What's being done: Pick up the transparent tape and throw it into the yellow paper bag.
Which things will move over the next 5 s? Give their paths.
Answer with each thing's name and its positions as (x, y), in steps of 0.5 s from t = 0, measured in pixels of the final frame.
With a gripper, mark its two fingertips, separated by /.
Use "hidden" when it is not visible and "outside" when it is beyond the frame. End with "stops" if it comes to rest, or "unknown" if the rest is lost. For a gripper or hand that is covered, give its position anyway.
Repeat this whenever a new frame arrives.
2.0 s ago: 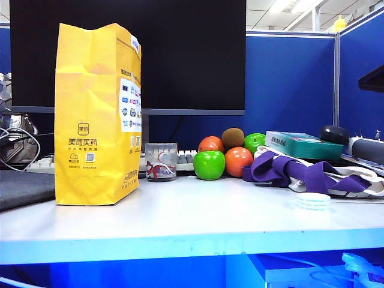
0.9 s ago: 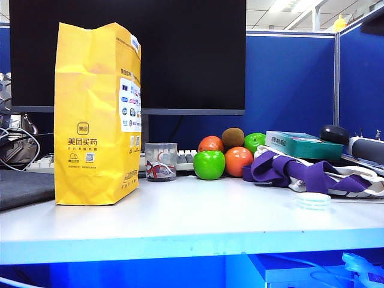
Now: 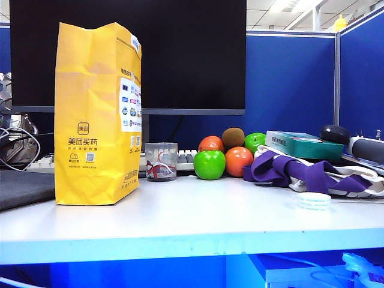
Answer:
transparent tape roll: (313, 201) (313, 201) (313, 201) (313, 201) (313, 201) (313, 201) (313, 201) (315, 201) (319, 201) (287, 146) (250, 83)
robot's left gripper: outside (106, 15)/outside (147, 53)/(170, 33) (192, 77)/(219, 59) (196, 73)/(224, 55) (195, 74)/(224, 55) (193, 78)/(221, 59) (193, 78)/(221, 59) (191, 81)/(219, 62) (185, 66)/(213, 48) outside
robot's right gripper: outside (321, 86)/(367, 87) (308, 150)/(351, 153) (295, 181)/(334, 181) (300, 196)/(340, 194) (296, 208)/(335, 205) (296, 209)/(335, 208) (300, 211)/(341, 211) (318, 211)/(336, 210) (302, 190)/(319, 191) (236, 57)/(248, 67)

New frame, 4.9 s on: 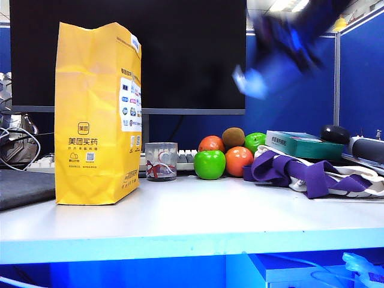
transparent tape roll: (250, 83) hidden hidden (111, 2) hidden hidden hidden hidden hidden hidden hidden
robot's right gripper: (246, 80)/(258, 88) outside outside outside/(114, 15) outside/(119, 24) outside outside outside outside outside outside

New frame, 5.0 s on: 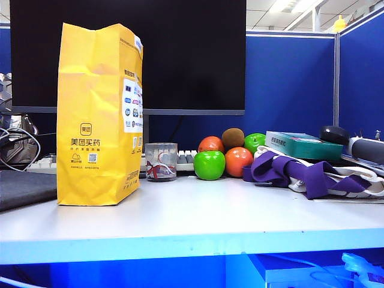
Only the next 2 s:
robot's right gripper: outside (310, 19)/(346, 33) (345, 53)/(381, 60) (375, 81)/outside (375, 82)/outside

